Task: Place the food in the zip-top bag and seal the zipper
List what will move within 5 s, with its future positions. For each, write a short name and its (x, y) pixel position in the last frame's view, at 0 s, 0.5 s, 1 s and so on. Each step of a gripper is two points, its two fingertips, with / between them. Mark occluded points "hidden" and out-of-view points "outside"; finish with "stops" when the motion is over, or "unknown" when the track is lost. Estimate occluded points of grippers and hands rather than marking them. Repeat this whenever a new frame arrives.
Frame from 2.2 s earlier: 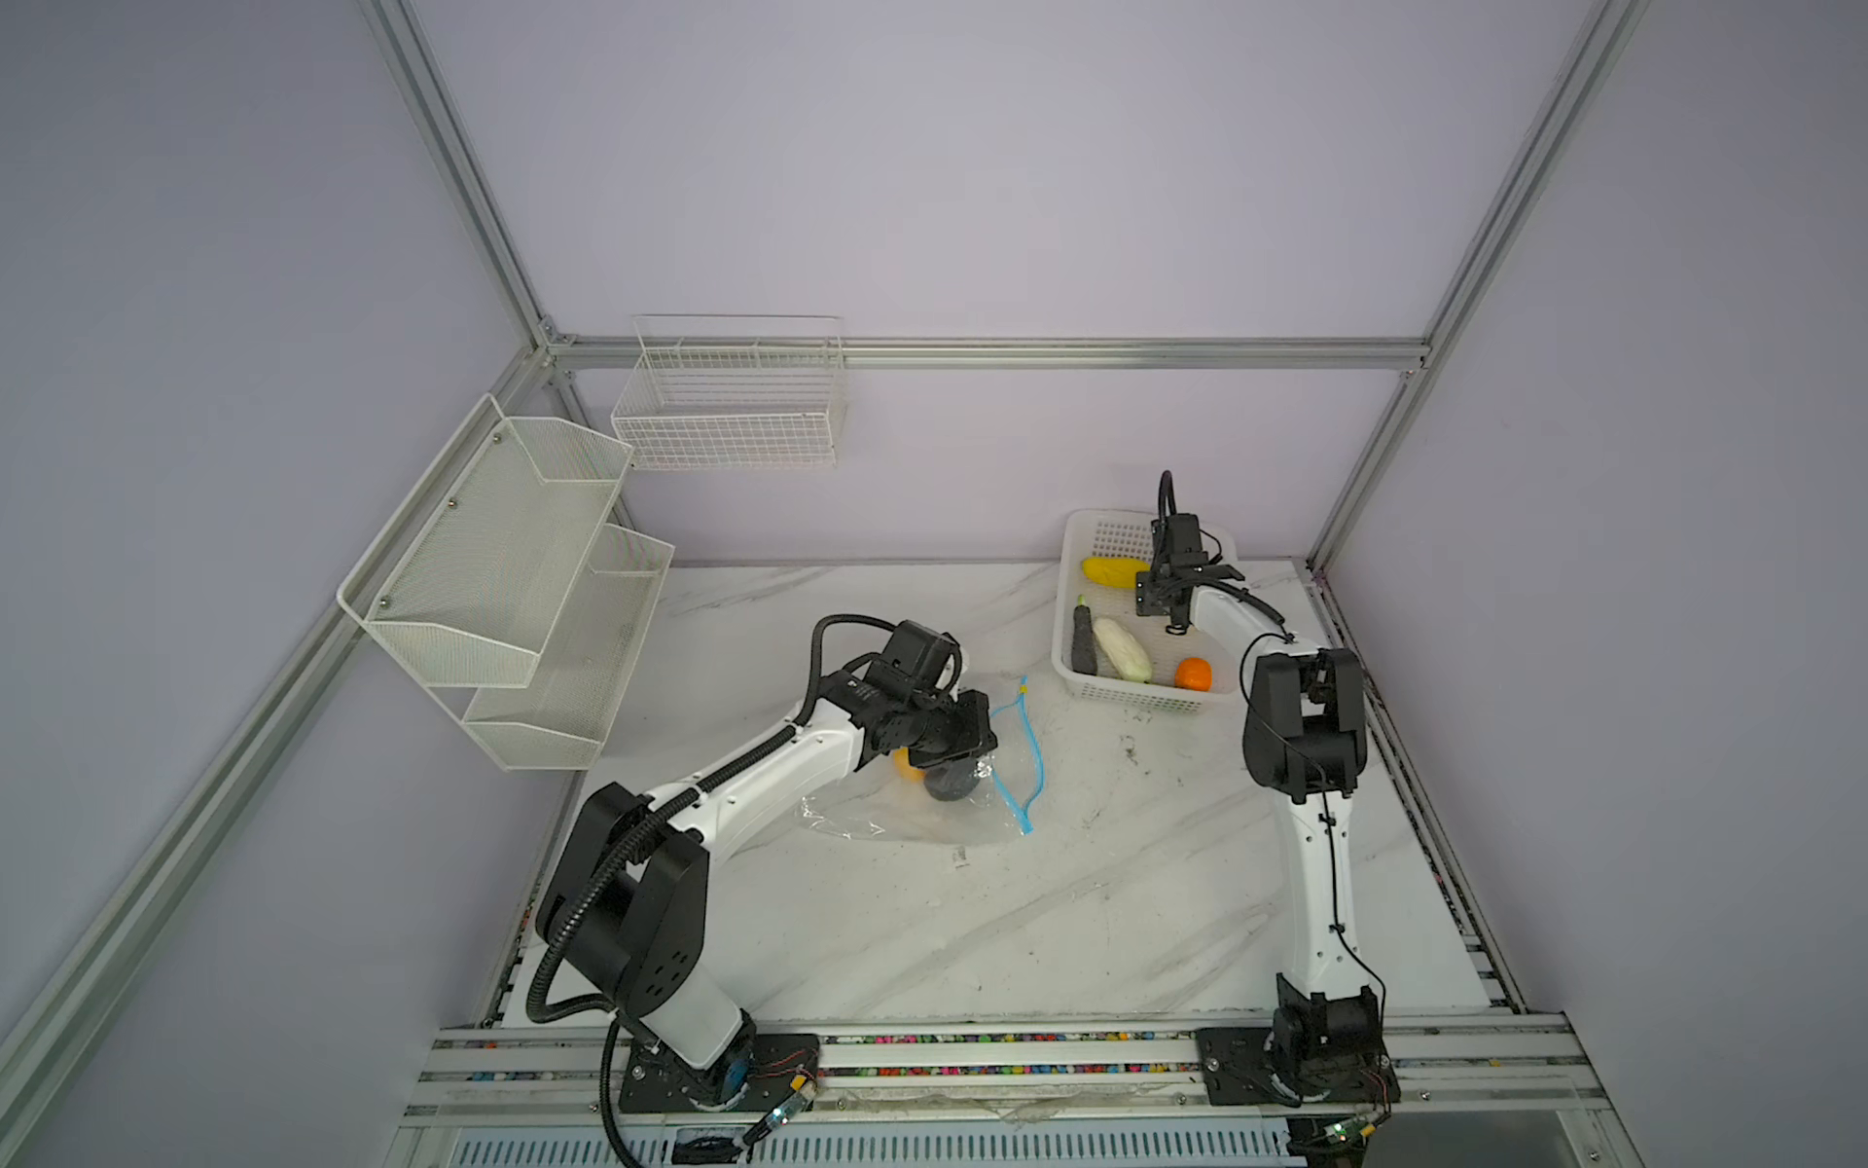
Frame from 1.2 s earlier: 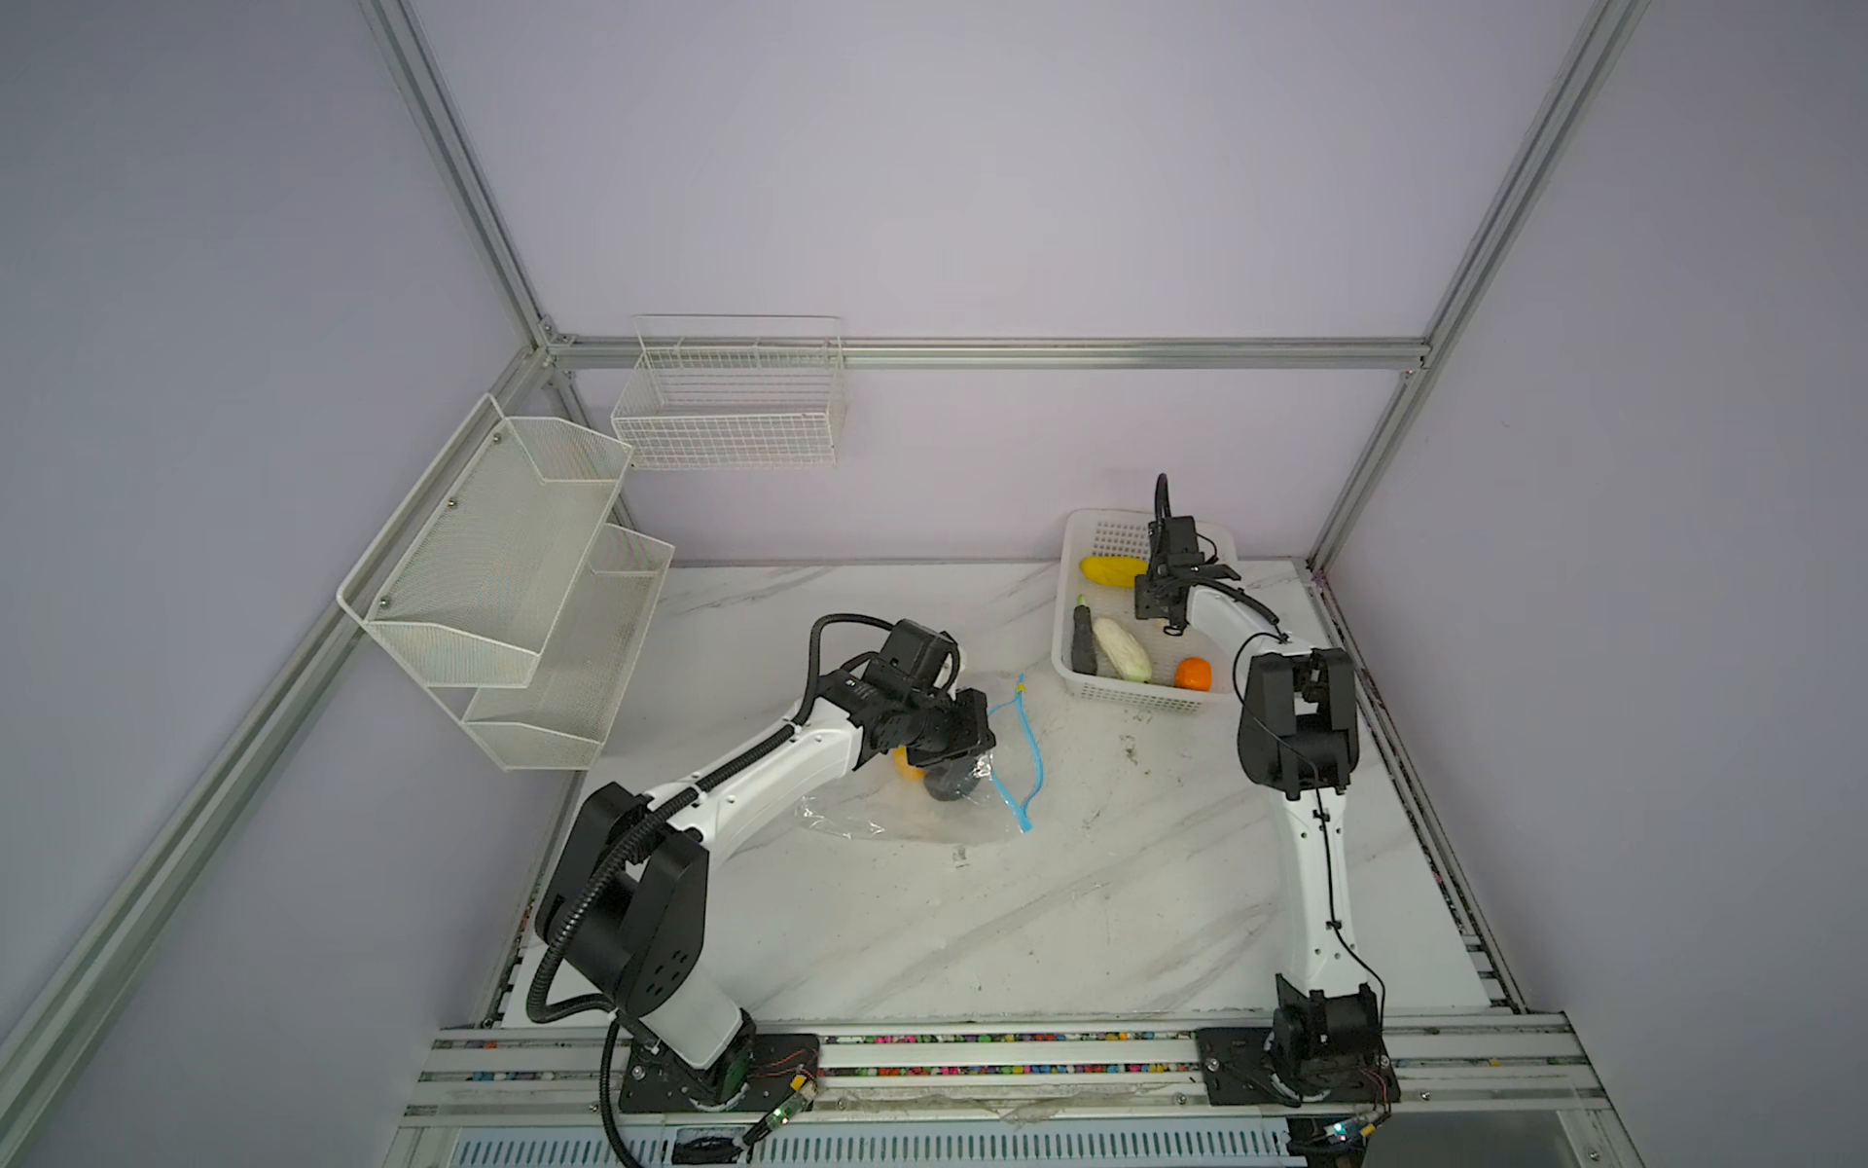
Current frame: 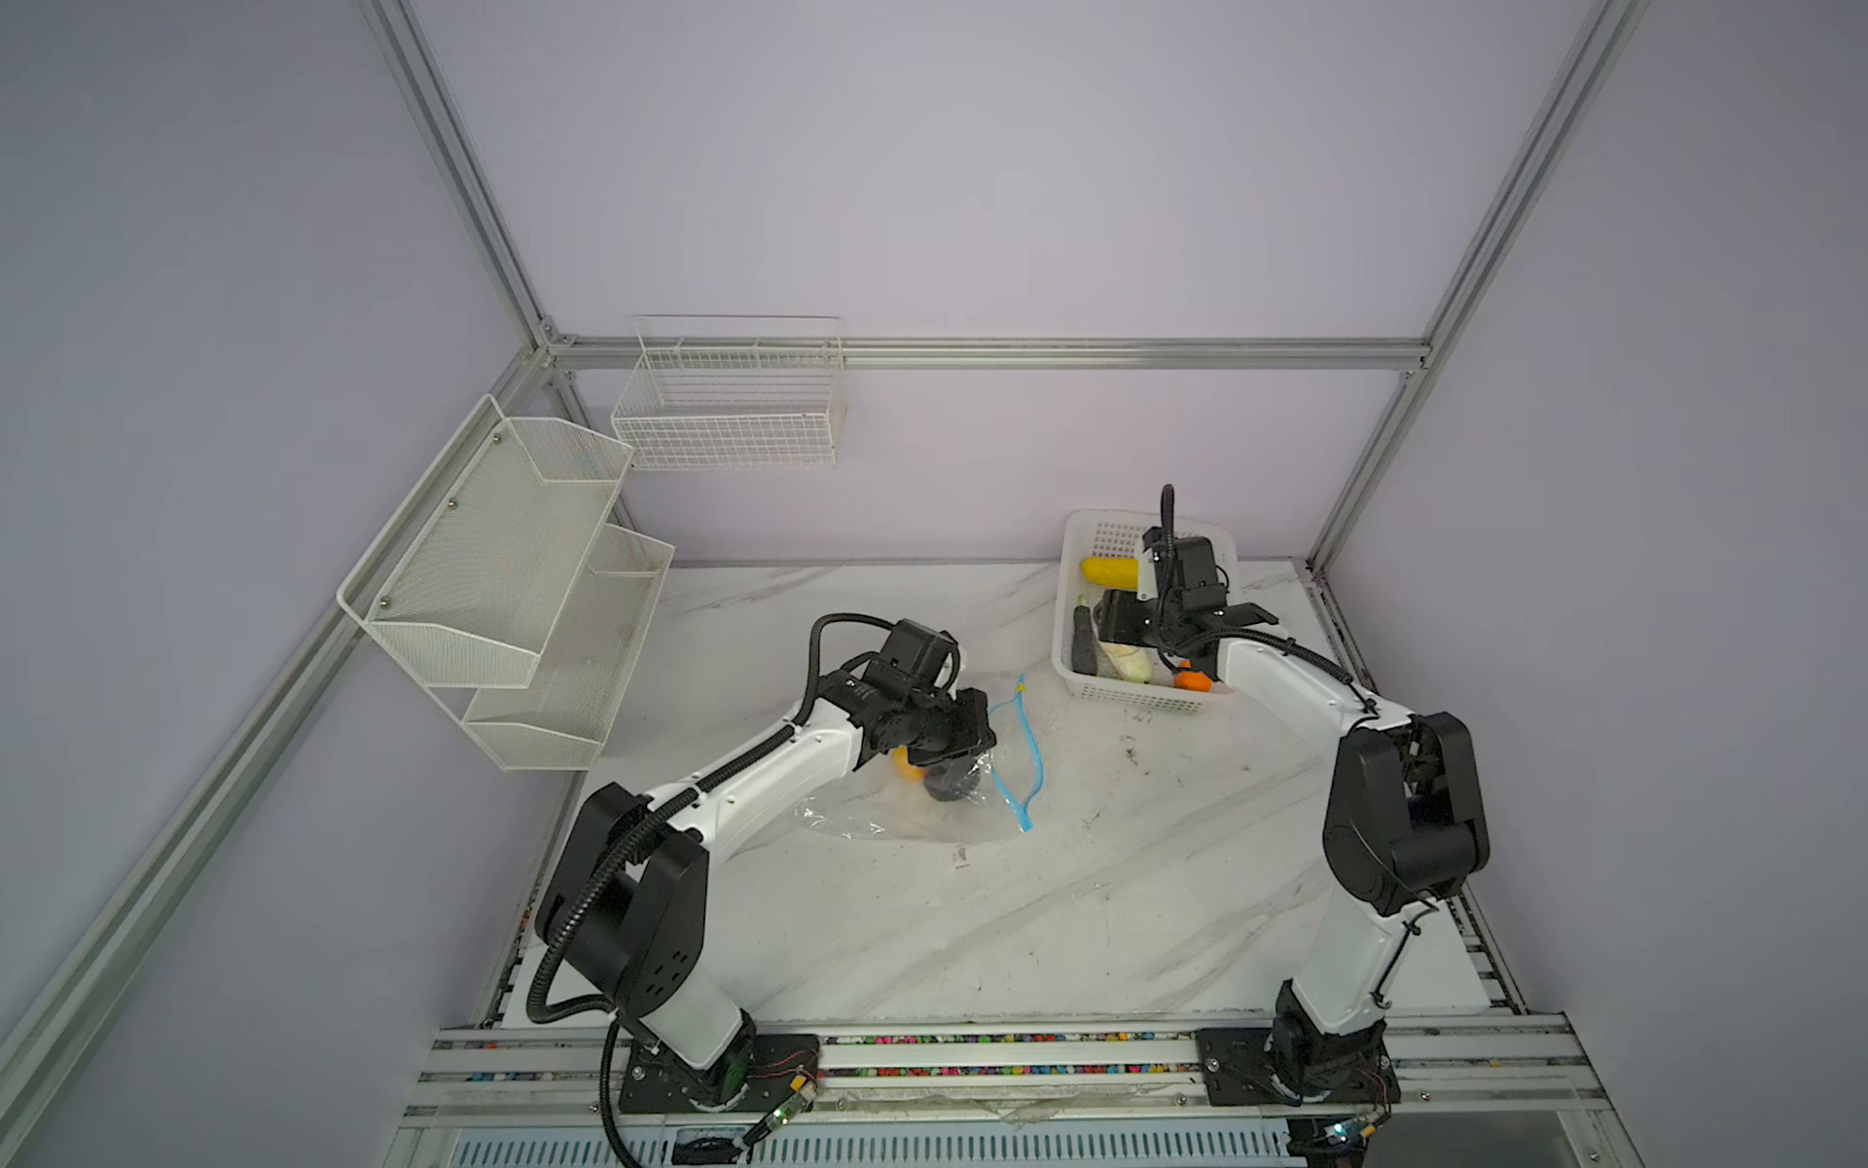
round beige food: (1124, 631) (1080, 680) (1050, 732) (1029, 759) (1020, 766) (1010, 766) (986, 780) stops
robot's right gripper: (1098, 611)/(1139, 616) (1061, 651)/(1095, 654) (1026, 719)/(1056, 721) (1007, 739)/(1036, 740) (991, 757)/(1021, 757) (985, 756)/(1019, 756) (984, 752)/(1020, 751) (996, 734)/(1035, 733) (1035, 675)/(1078, 675) (1078, 609)/(1122, 614) (1089, 596)/(1132, 599)

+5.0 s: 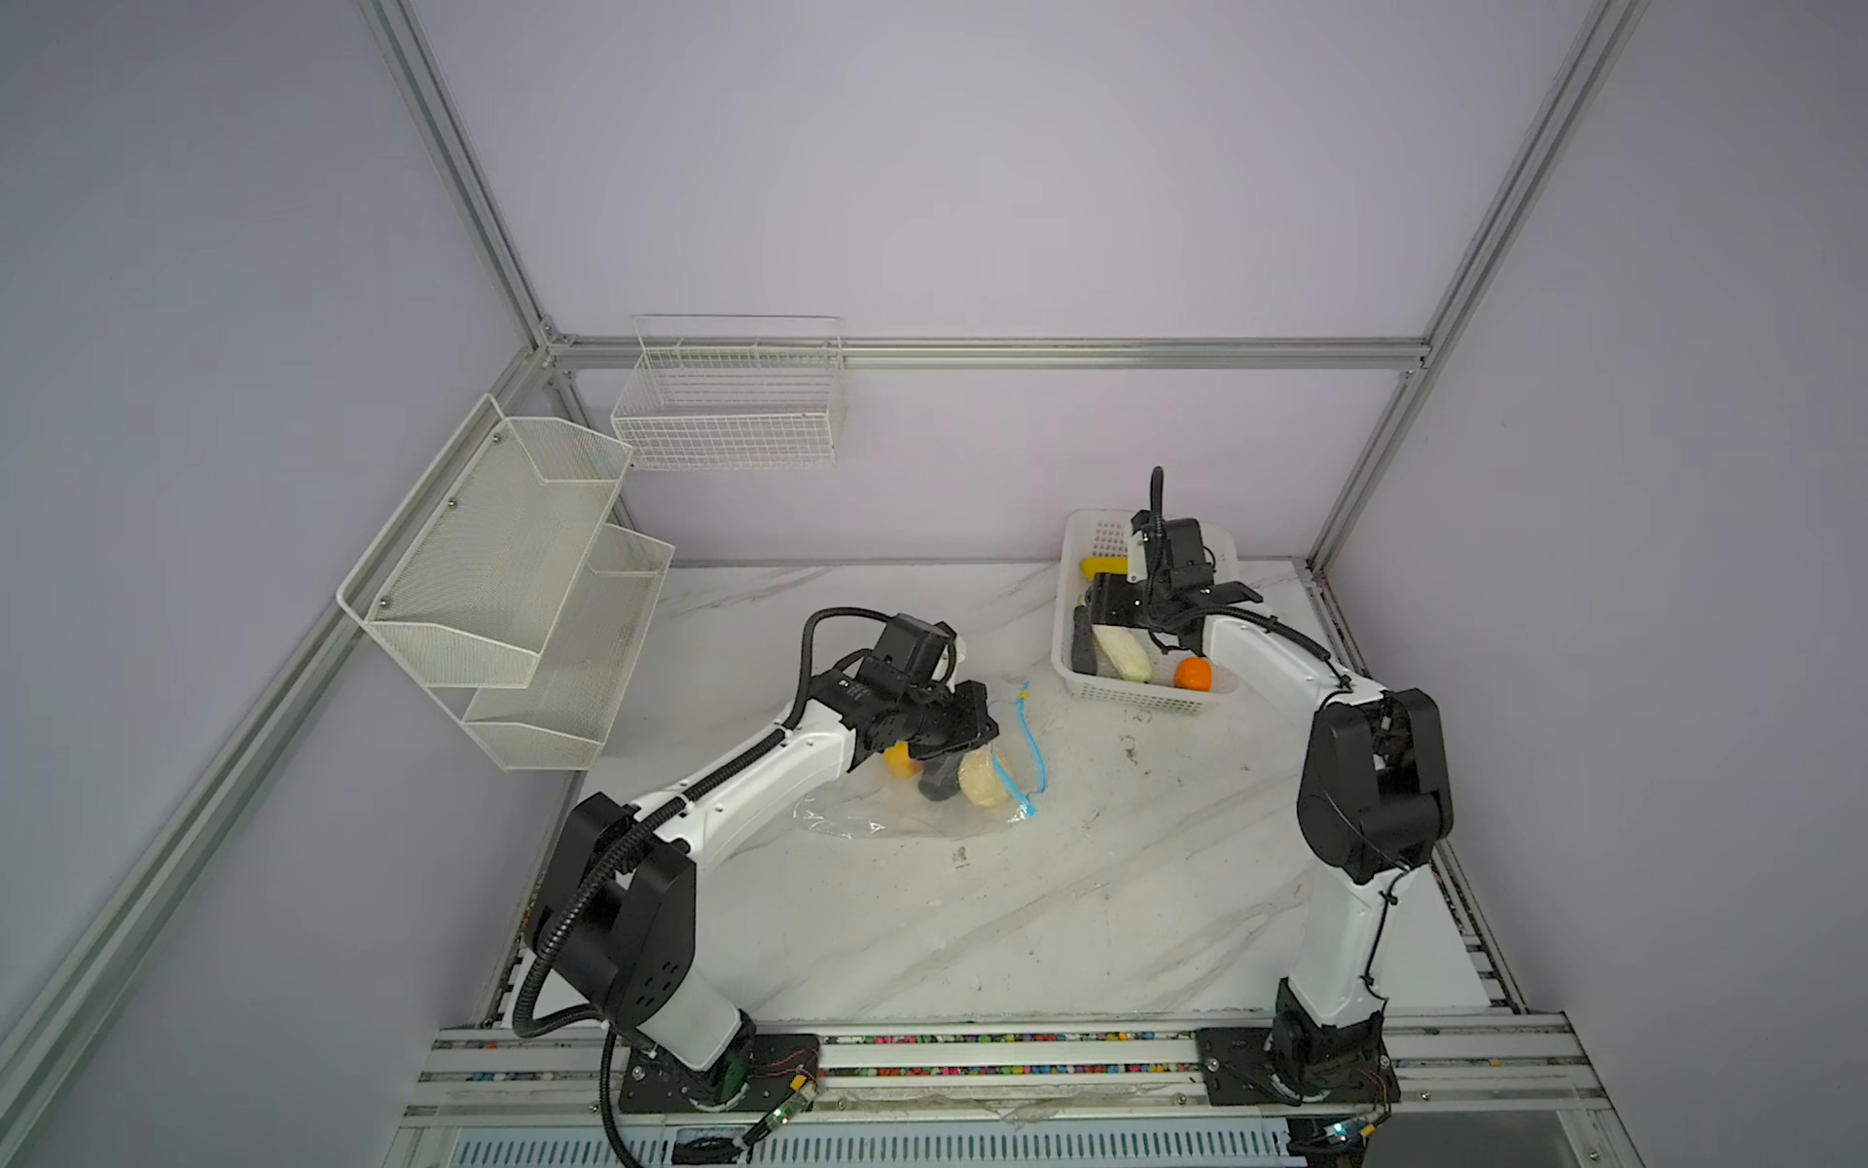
white radish with green leaves: (1127, 654) (1127, 654) (1127, 654) (1127, 657) (1127, 651) (1127, 648) (1127, 648) (1127, 647) (1128, 639) (1136, 620) (1121, 614)
robot's right gripper: (1089, 596)/(1132, 599) (1099, 619)/(1143, 619) (1108, 642)/(1154, 639) (1105, 658)/(1145, 654) (1107, 643)/(1143, 639) (1114, 617)/(1152, 613) (1109, 652)/(1153, 647) (1113, 659)/(1145, 654) (1114, 654)/(1144, 650) (1121, 626)/(1150, 623) (1105, 613)/(1137, 607)

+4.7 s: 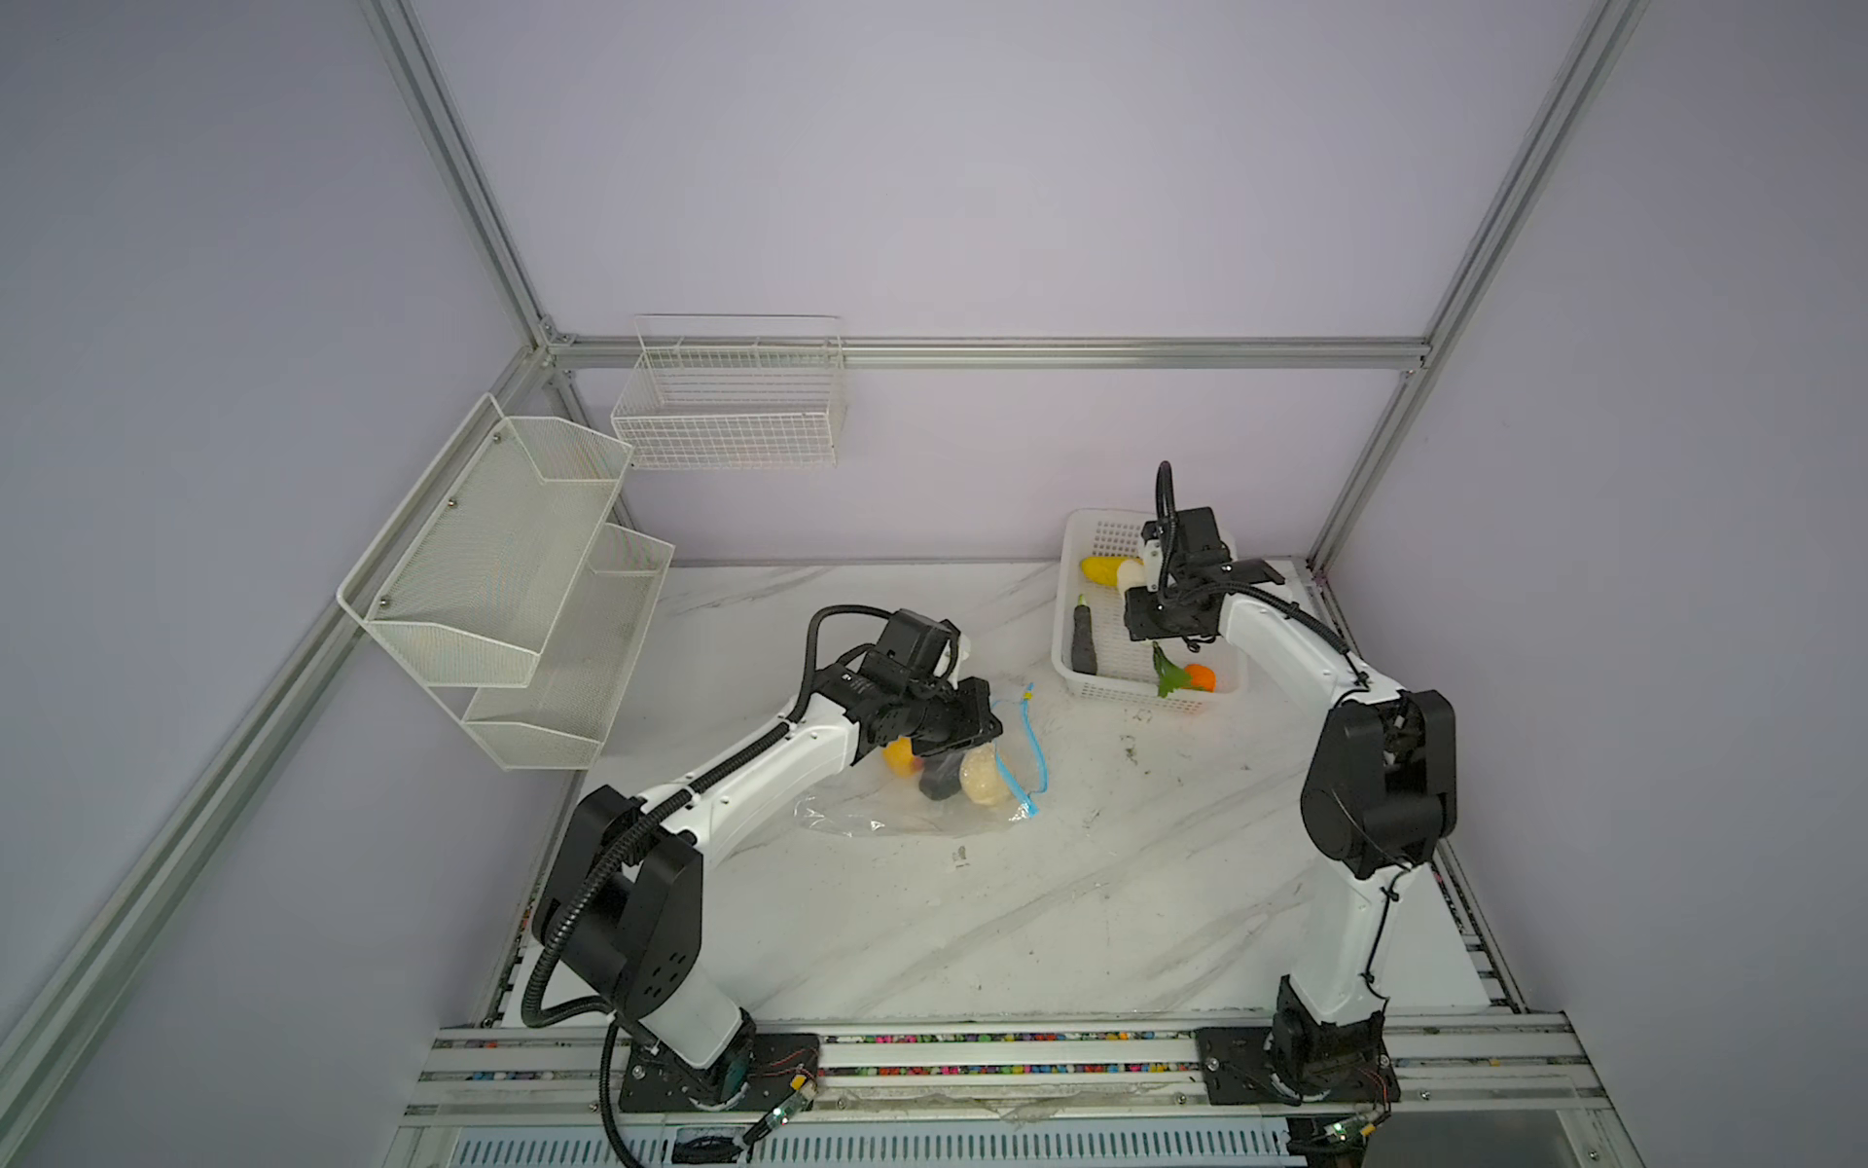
white radish with green leaves: (1144, 610) (1106, 616) (1097, 710) (1060, 771) (1041, 758) (1022, 744) (1002, 735) (982, 724) (971, 721) (964, 726) (959, 732)
robot's left gripper: (1000, 729)/(1001, 729) (1000, 730)/(1001, 729) (1001, 730)/(1002, 730) (1001, 730)/(1002, 730) (999, 726)/(1000, 725) (996, 716)/(997, 716) (994, 713)/(995, 713) (990, 710)/(991, 709) (993, 688)/(994, 688) (987, 702)/(988, 702) (977, 707)/(979, 706)
robot's right gripper: (1126, 621)/(1156, 618) (1089, 626)/(1120, 618) (1076, 721)/(1105, 708) (1054, 791)/(1074, 767) (1029, 791)/(1045, 765) (1004, 755)/(1020, 731) (983, 755)/(999, 730) (971, 754)/(999, 723) (990, 702)/(1028, 668) (1027, 652)/(1071, 631) (1084, 612)/(1132, 607)

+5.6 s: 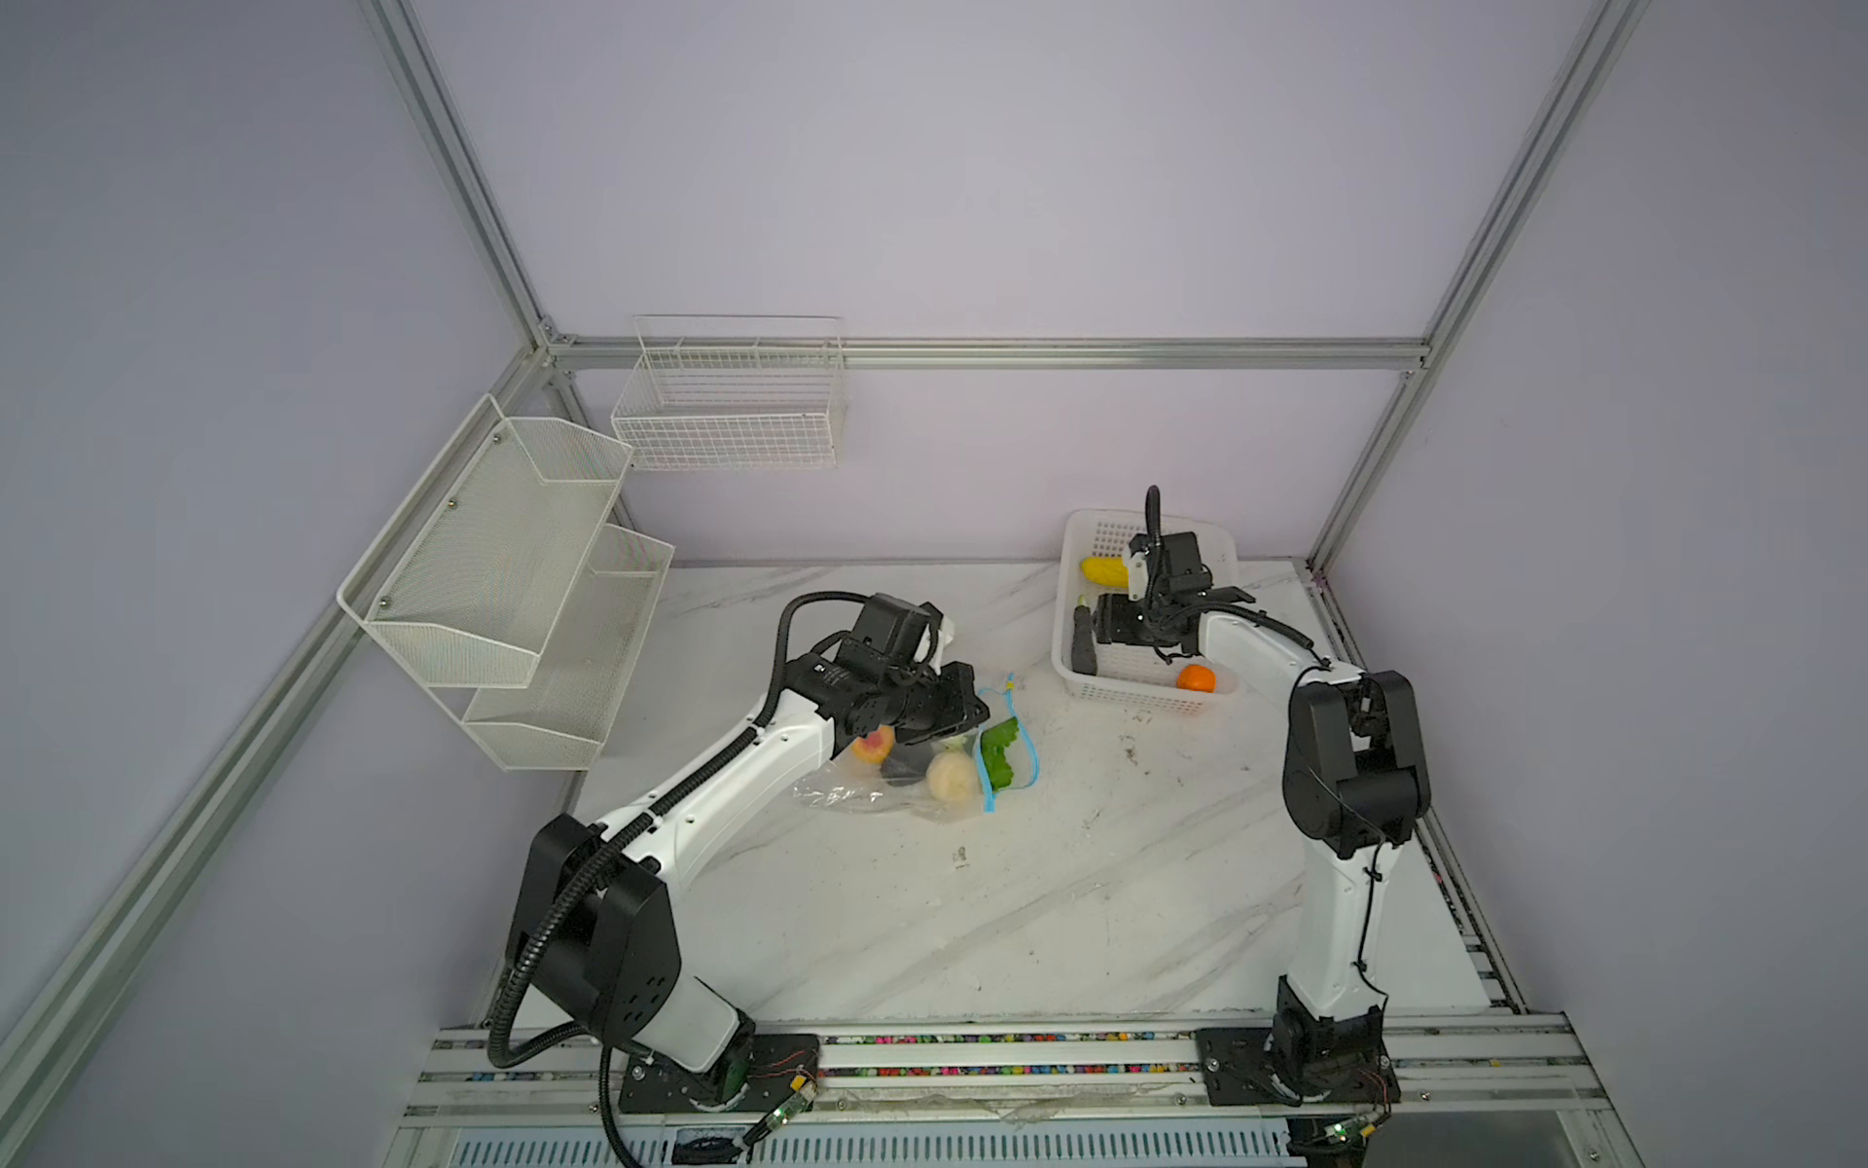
long dark eggplant: (1083, 639) (1083, 639) (1080, 637) (1085, 637) (1090, 637) (1096, 632) (1106, 617) (1126, 612) (1100, 650) (1047, 693) (1012, 718)
robot's right gripper: (1093, 620)/(1132, 623) (1077, 613)/(1109, 616) (1072, 614)/(1101, 618) (1081, 610)/(1102, 616) (1087, 609)/(1103, 615) (1097, 605)/(1110, 611) (1115, 572)/(1125, 580) (1162, 564)/(1169, 575) (1127, 608)/(1134, 619) (1076, 641)/(1085, 650) (1037, 672)/(1046, 681)

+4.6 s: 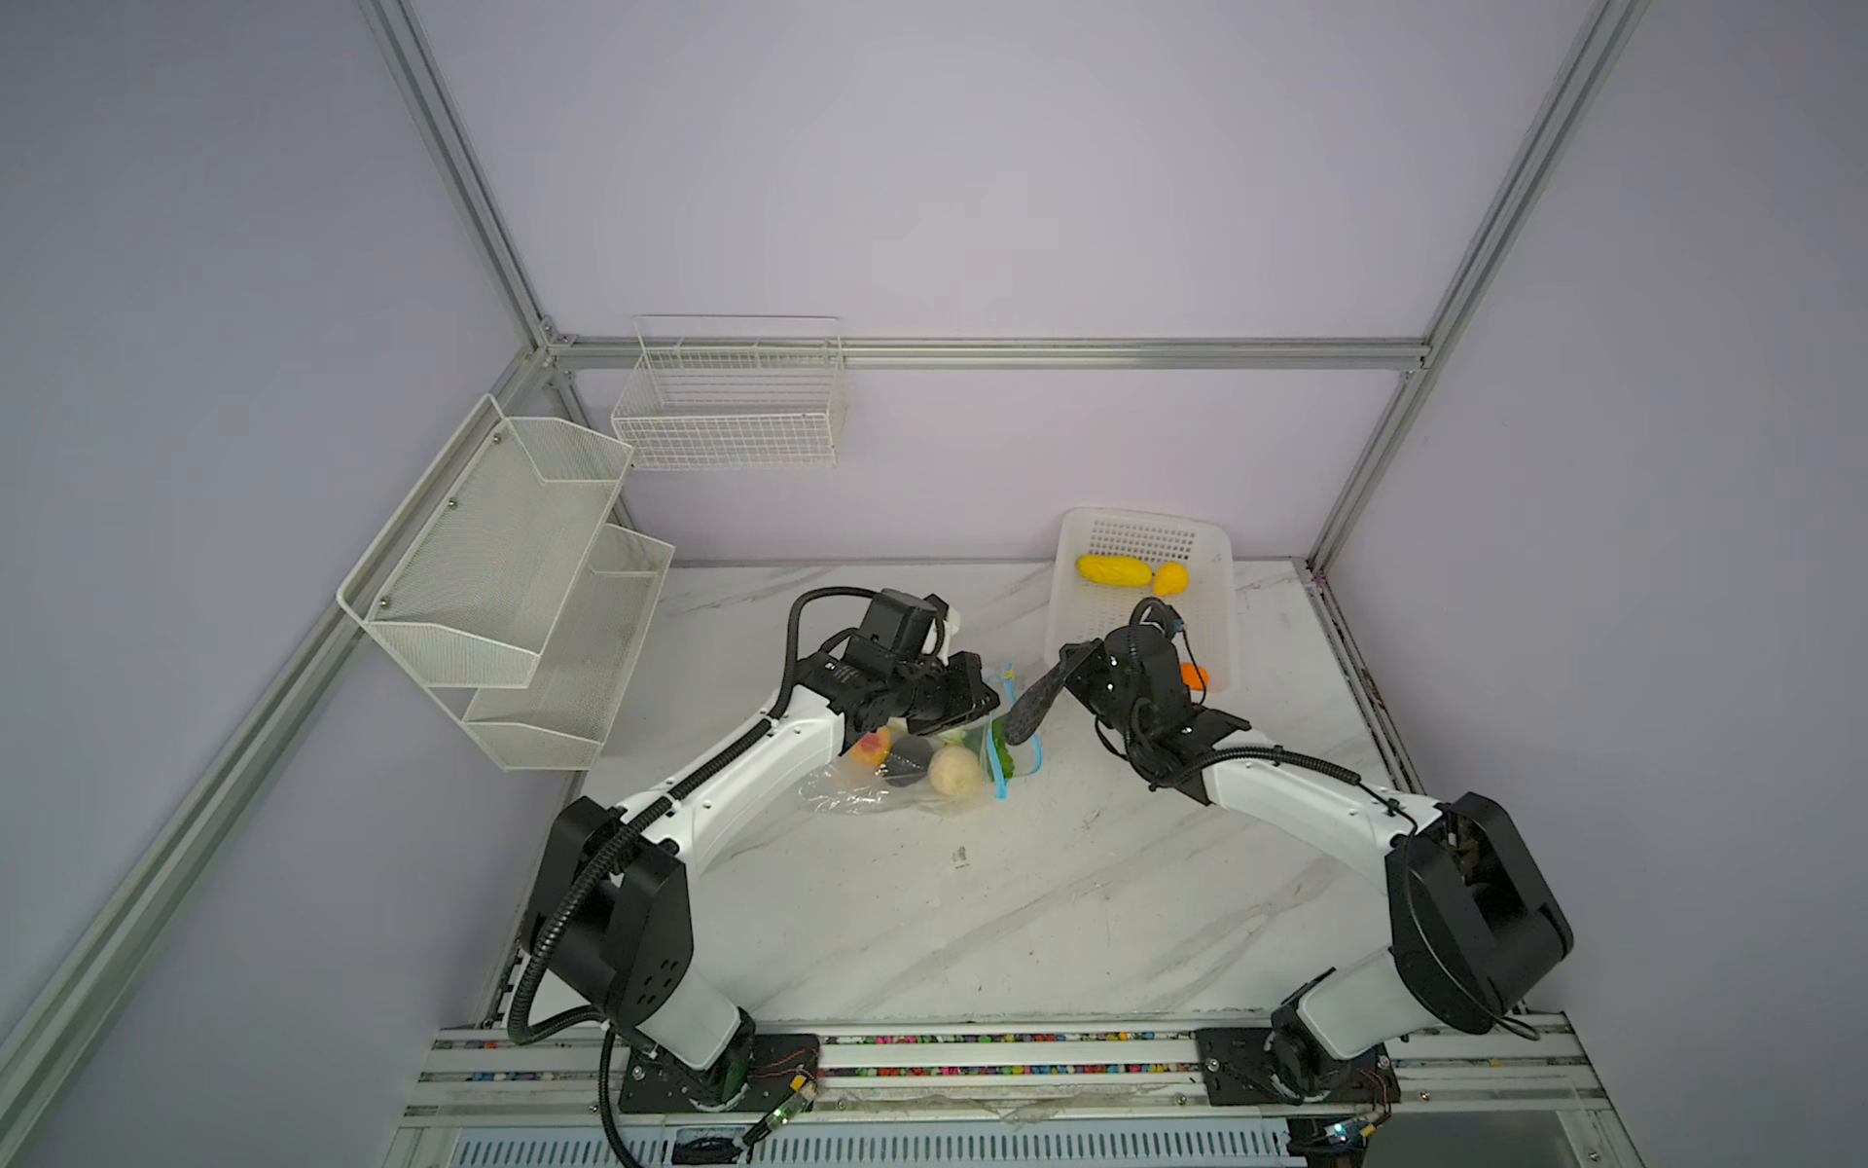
long dark eggplant: (1036, 701) (1006, 723) (991, 732) (996, 730) (1001, 727) (1001, 724) (998, 724) (994, 726) (984, 736) (981, 736) (1001, 710)
robot's right gripper: (1067, 648)/(1076, 657) (1030, 676)/(1040, 684) (1024, 663)/(1033, 673) (1009, 654)/(1028, 674) (1016, 648)/(1031, 662) (1022, 651)/(1028, 657) (1027, 649)/(1031, 652) (1037, 632)/(1039, 634) (1036, 661)/(1037, 663) (1040, 659)/(1041, 661) (1069, 641)/(1069, 643)

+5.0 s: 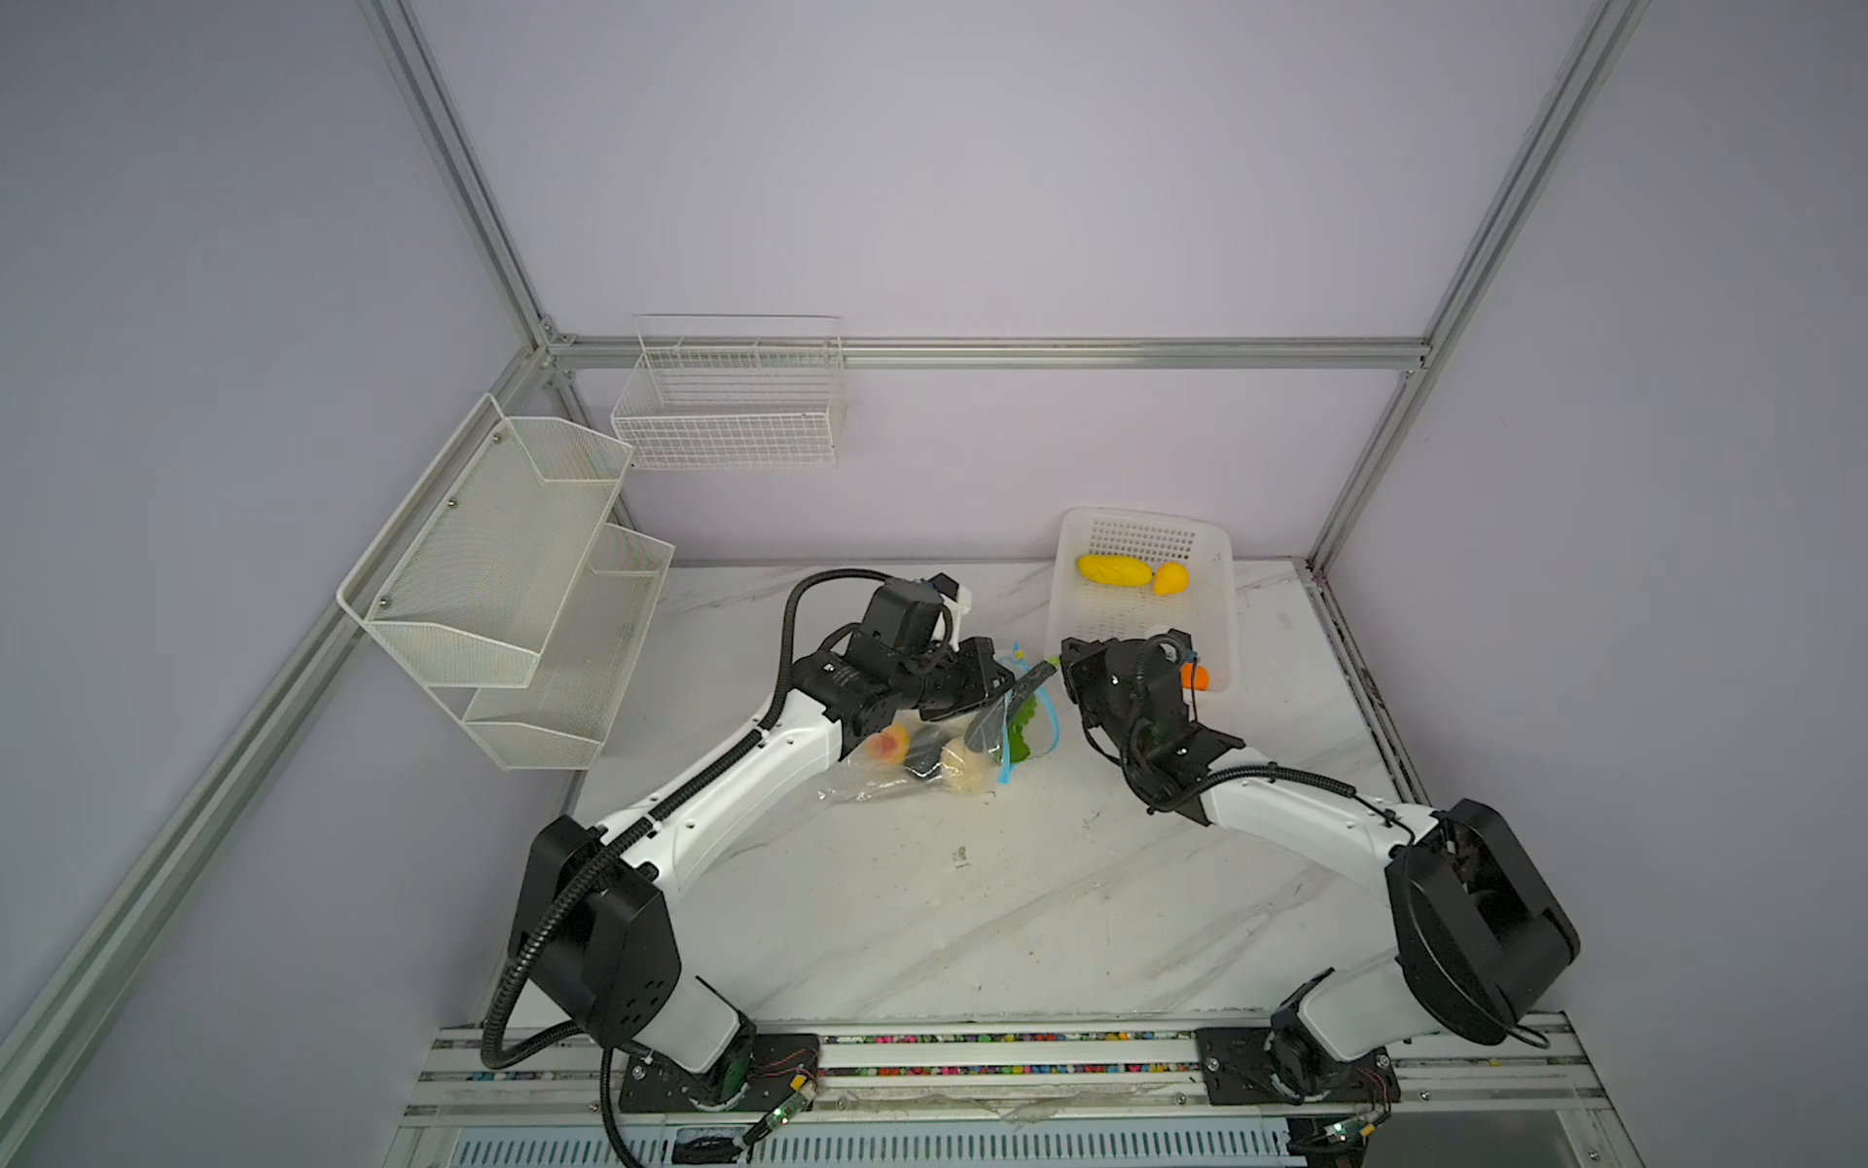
long dark eggplant: (1001, 710) (975, 715) (960, 727) (954, 730) stops
robot's right gripper: (1069, 641)/(1069, 643) (1045, 635)/(1046, 637) (1021, 643)/(1027, 664) (1038, 602)/(1051, 624) (1088, 576)/(1115, 589) (1150, 618)/(1183, 625) (1175, 637)/(1217, 645) (1169, 659)/(1213, 667) (1151, 668)/(1193, 677) stops

